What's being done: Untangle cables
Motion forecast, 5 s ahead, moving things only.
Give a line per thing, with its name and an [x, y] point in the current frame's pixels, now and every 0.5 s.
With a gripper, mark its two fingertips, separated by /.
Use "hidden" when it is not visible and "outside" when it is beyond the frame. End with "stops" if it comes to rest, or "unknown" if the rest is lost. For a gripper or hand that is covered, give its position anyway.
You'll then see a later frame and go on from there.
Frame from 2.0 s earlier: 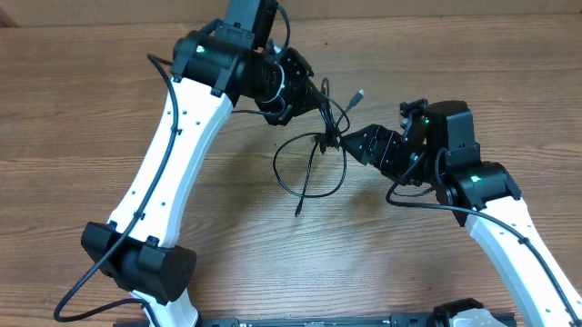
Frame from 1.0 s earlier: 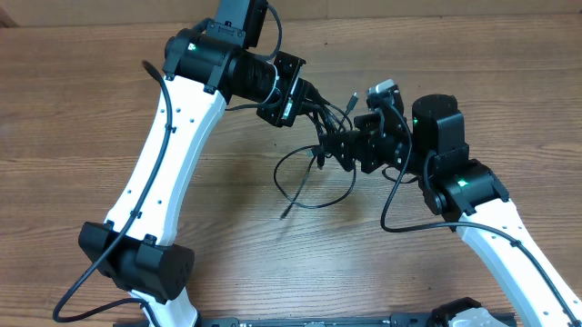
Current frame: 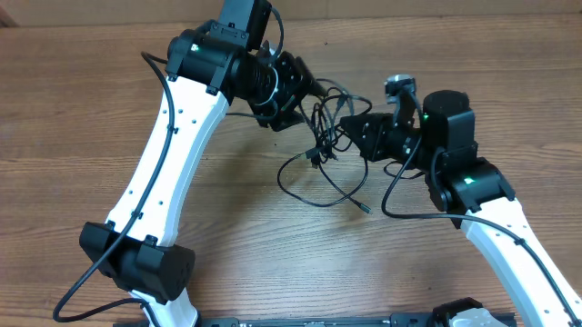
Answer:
tangled black cables: [329, 144] [334, 140] [334, 146] [337, 148] [345, 142] [342, 142] [304, 152] [255, 165] [259, 168] stops
robot's left gripper: [307, 116]/[327, 93] [306, 129]/[326, 124] [317, 130]/[330, 129] [318, 136]/[330, 135] [329, 145]/[330, 145] [308, 154]/[308, 154] [232, 146]/[233, 146] [285, 135]/[285, 135] [251, 147]/[283, 142] [241, 151]/[257, 148] [232, 165]/[249, 166]
robot's right gripper: [344, 121]/[345, 121] [355, 121]/[355, 121] [352, 124]/[352, 124] [352, 123]/[352, 123] [357, 111]/[357, 111] [408, 96]/[408, 96] [431, 133]/[431, 133] [424, 147]/[428, 157] [425, 153]/[432, 168] [411, 155]/[422, 171] [404, 157]/[417, 173]

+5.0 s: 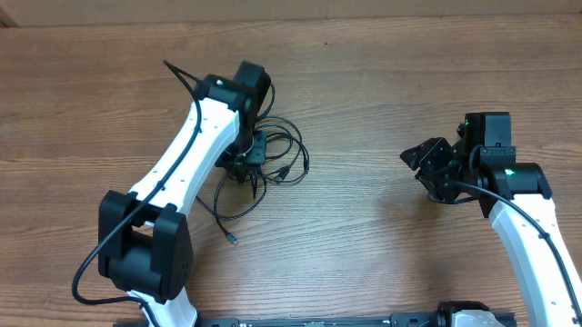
tangled black cables: [259, 168] [267, 155] [274, 143] [287, 140] [304, 151] [311, 151] [316, 146] [318, 146] [308, 146] [280, 148] [293, 137]
robot's left gripper: [232, 165]/[249, 166] [248, 161]/[250, 161] [257, 136]/[257, 136] [285, 113]/[286, 113] [317, 120]/[317, 120] [317, 114]/[317, 114] [241, 88]/[241, 88] [263, 93]/[263, 93] [259, 78]/[260, 78] [256, 77]/[256, 77] [290, 85]/[290, 85]
robot's right gripper: [404, 157]/[417, 173] [406, 156]/[419, 172] [385, 161]/[403, 178] [331, 154]/[351, 162] [321, 139]/[336, 149] [334, 167]/[334, 167] [361, 158]/[361, 158] [350, 134]/[350, 134] [357, 158]/[357, 158] [337, 173]/[341, 175] [327, 156]/[341, 166]

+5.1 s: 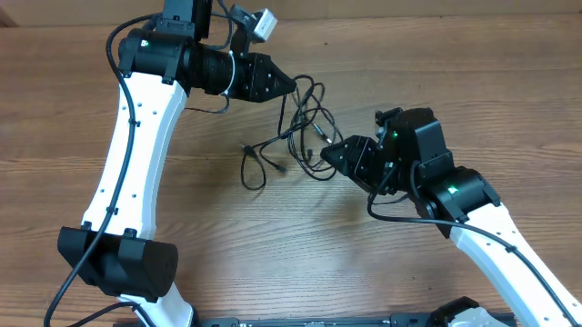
tangled black cables: [296, 135] [313, 134] [320, 139] [316, 138] [318, 143] [328, 143] [348, 135] [358, 134] [330, 143] [306, 146] [322, 148]
robot's left gripper: [294, 86]/[294, 86] [307, 87]/[308, 87] [319, 93]/[319, 93] [320, 95]/[321, 95] [328, 99]/[328, 99] [337, 105]/[337, 105] [306, 100]/[306, 100] [289, 115]/[289, 115] [244, 113]/[244, 113] [288, 109]/[288, 109] [321, 114]/[321, 114]
robot's right gripper: [324, 154]/[339, 164] [318, 142]/[328, 150] [317, 134]/[321, 140] [325, 132]/[326, 132] [325, 129]/[327, 134] [327, 133]/[327, 133] [350, 123]/[350, 124] [442, 71]/[442, 71] [439, 132]/[439, 132] [434, 183]/[436, 189] [389, 164]/[398, 175]

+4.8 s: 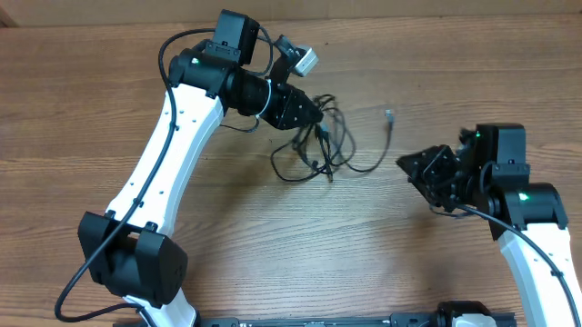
tangled black cables: [326, 145] [317, 151] [276, 188] [290, 167] [291, 167] [294, 164] [314, 180] [332, 186] stops
robot's left gripper: [321, 116]/[321, 116] [302, 124]/[302, 124] [276, 132]/[276, 132] [283, 126]/[283, 126] [287, 120]/[287, 121] [295, 118]/[295, 118] [306, 110]/[306, 110] [303, 105]/[304, 105] [265, 122]/[280, 125] [292, 130]/[307, 133] [284, 129]/[311, 132]
robot's right gripper: [399, 163]/[408, 175] [381, 166]/[390, 176] [351, 186]/[358, 191] [320, 168]/[332, 171] [291, 159]/[304, 163] [282, 148]/[294, 150] [321, 158]/[324, 159] [339, 162]/[349, 167] [320, 154]/[342, 163] [327, 185]/[364, 200] [330, 204]/[372, 215]

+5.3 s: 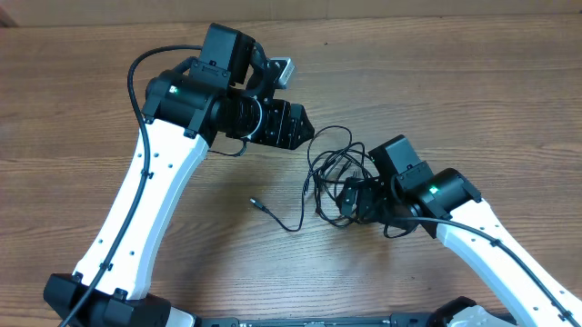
tangled black cables: [333, 182] [335, 180] [336, 180] [339, 182] [339, 182] [340, 182] [344, 182] [353, 172] [343, 170] stops
robot's left gripper: [281, 128]/[312, 132] [276, 126]/[319, 132] [282, 130]/[325, 136] [312, 148]/[363, 153] [332, 176]/[379, 162] [325, 200]/[363, 185] [339, 193]/[339, 193] [360, 142]/[360, 142] [339, 107]/[341, 106] [329, 112]/[339, 99] [289, 161]/[313, 143]
robot's right gripper: [342, 202]/[385, 212] [361, 222]/[406, 231] [378, 198]/[421, 220] [424, 160]/[466, 193] [486, 185]/[522, 223] [488, 186]/[524, 224] [489, 186]/[525, 224] [474, 188]/[509, 224] [437, 175]/[466, 204] [419, 181]/[449, 208] [412, 177]/[444, 205]

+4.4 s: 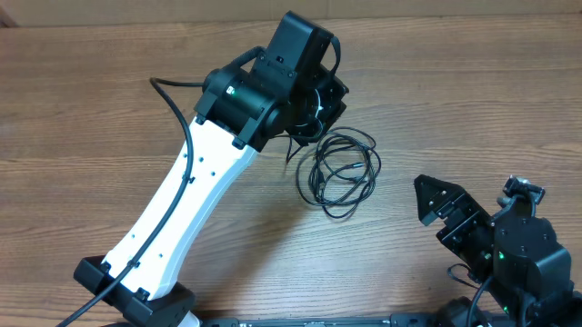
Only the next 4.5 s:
tangled black cables: [339, 169] [339, 169] [339, 169] [339, 169] [339, 169] [339, 169] [334, 172] [314, 175] [297, 163] [306, 159]
robot's left gripper: [337, 110]/[340, 105] [290, 150]/[316, 129] [289, 204]/[314, 192] [298, 202]/[319, 188] [294, 204]/[315, 189] [297, 202]/[309, 193] [301, 191]/[301, 190] [298, 137]/[298, 136] [307, 109]/[307, 109] [330, 125]/[330, 125]
robot's right gripper: [420, 181]/[450, 208] [415, 178]/[446, 205] [408, 178]/[441, 207] [408, 178]/[441, 207] [409, 177]/[442, 207] [409, 177]/[443, 207] [410, 177]/[443, 206] [405, 182]/[424, 199] [359, 169]/[388, 192] [322, 152]/[357, 168]

